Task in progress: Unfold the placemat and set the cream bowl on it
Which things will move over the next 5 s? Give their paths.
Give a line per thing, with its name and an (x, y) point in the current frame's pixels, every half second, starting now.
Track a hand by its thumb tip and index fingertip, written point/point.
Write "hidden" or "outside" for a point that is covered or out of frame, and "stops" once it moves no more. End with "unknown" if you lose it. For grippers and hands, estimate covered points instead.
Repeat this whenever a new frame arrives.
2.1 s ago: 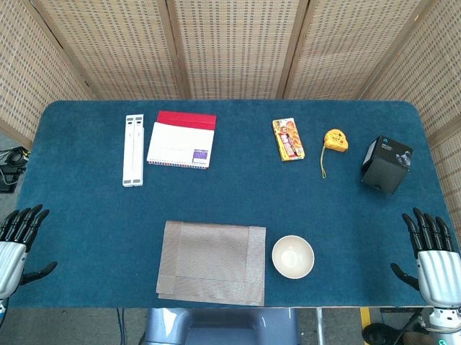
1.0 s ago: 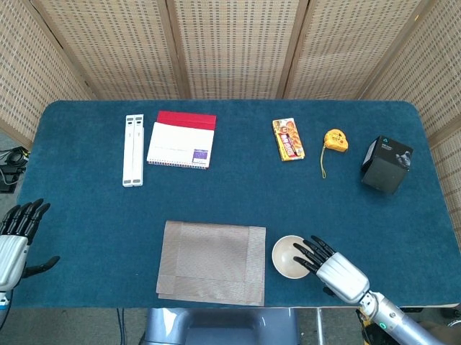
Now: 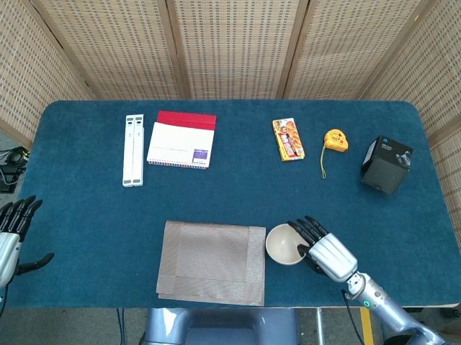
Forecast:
cream bowl: (286, 244) (319, 187) (336, 175) (342, 177) stops
left robot hand: (54, 254)/(42, 201) (58, 249)/(48, 196) (58, 248)/(48, 195) (61, 248)/(53, 196) (92, 256)/(100, 212) (142, 270)/(166, 244) (166, 275)/(185, 257) (167, 282)/(189, 260) (170, 284)/(193, 263) stops
right robot hand: (304, 259)/(300, 252) (332, 203)/(330, 196) (345, 197)/(342, 172) (355, 209)/(351, 166) (369, 229)/(369, 182) (380, 242)/(386, 194) (385, 240)/(393, 192) stops

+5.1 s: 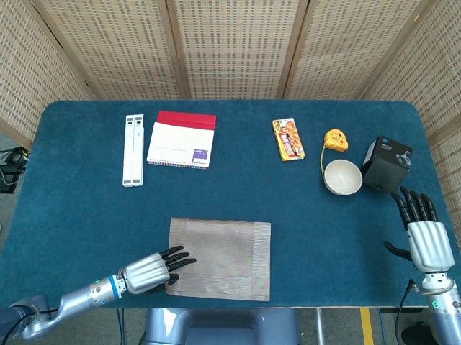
taupe woven placemat: (220, 259) (220, 259) (220, 258) (221, 244) (221, 224) (219, 222) stops
left robot hand: (170, 284)/(196, 260) (173, 282)/(199, 258) (180, 261)/(203, 232) (181, 205)/(193, 176) (173, 151)/(173, 120) (154, 158)/(153, 108) (100, 195)/(100, 142) (80, 222)/(79, 170) stops
right robot hand: (383, 241)/(391, 193) (382, 242)/(390, 193) (382, 242)/(390, 194) (382, 243)/(389, 194) (381, 244)/(387, 195) (375, 249)/(377, 200) (330, 262)/(311, 229) (277, 277)/(260, 267) (260, 284)/(242, 274) (253, 286)/(235, 275) (249, 281)/(233, 271)

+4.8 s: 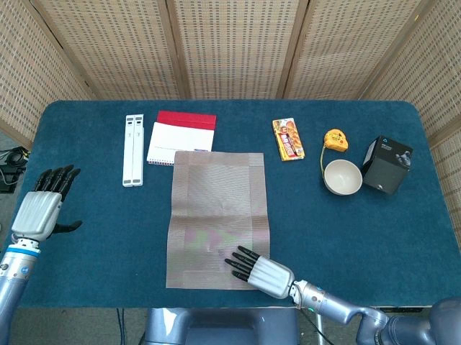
taupe woven placemat: (219, 221) (218, 219) (225, 233) (244, 232) (256, 223) (258, 224) stops
left robot hand: (81, 221)/(80, 169) (83, 222)/(81, 170) (83, 223)/(81, 171) (83, 223)/(82, 170) (83, 222)/(83, 171) (107, 224)/(117, 176) (163, 235)/(192, 202) (172, 236)/(203, 207) (177, 235)/(208, 208) (186, 226)/(211, 205) (200, 216)/(216, 191)
right robot hand: (250, 283)/(232, 272) (249, 278)/(234, 269) (264, 285)/(256, 279) (298, 257)/(291, 250) (305, 211)/(293, 201) (339, 216)/(319, 187) (363, 237)/(365, 192) (366, 235)/(371, 189) stops

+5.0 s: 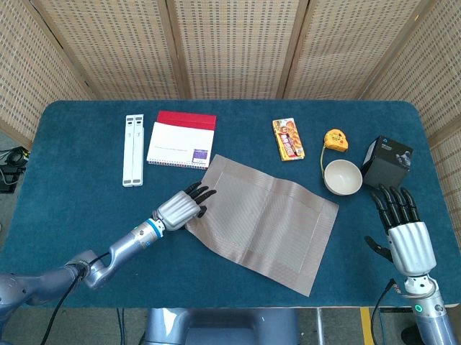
taupe woven placemat: (261, 224) (260, 227) (249, 239) (236, 243) (232, 248) (239, 251) (251, 251) stops
left robot hand: (200, 216)/(216, 191) (195, 222)/(214, 195) (181, 232)/(200, 204) (167, 238)/(184, 209) (163, 255)/(181, 225) (175, 263)/(194, 232) (193, 267)/(211, 234) (194, 273)/(216, 239) (183, 275)/(212, 236) (157, 227)/(174, 178) (102, 210)/(98, 158)
right robot hand: (364, 237)/(370, 191) (363, 238)/(369, 194) (362, 240)/(367, 196) (361, 240)/(365, 197) (361, 240)/(365, 197) (361, 240)/(364, 197) (360, 241)/(362, 198) (359, 241)/(361, 198) (359, 241)/(361, 198) (360, 238)/(360, 194) (353, 224)/(344, 181)

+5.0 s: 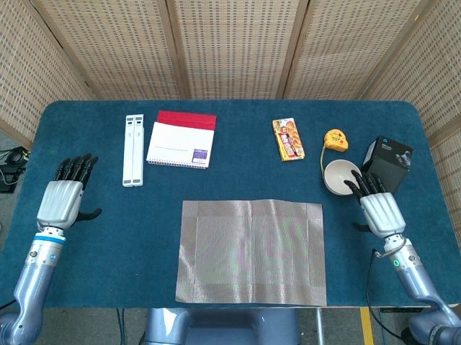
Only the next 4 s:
cream bowl: (343, 178) (343, 178) (339, 173) (325, 170) (276, 228) (260, 260) (267, 250) stops
left robot hand: (102, 210)/(98, 158) (97, 208)/(91, 155) (97, 206)/(90, 154) (98, 208)/(92, 155) (99, 208)/(94, 156) (100, 209)/(96, 157) (102, 210)/(97, 157) (100, 210)/(96, 157) (95, 214)/(89, 162)
right robot hand: (353, 224)/(344, 181) (351, 210)/(346, 177) (344, 193)/(342, 185) (332, 190)/(330, 185) (292, 245)/(284, 234) (278, 273)/(266, 263) (284, 263)/(271, 252) (291, 264)/(263, 241) (329, 255)/(301, 221)

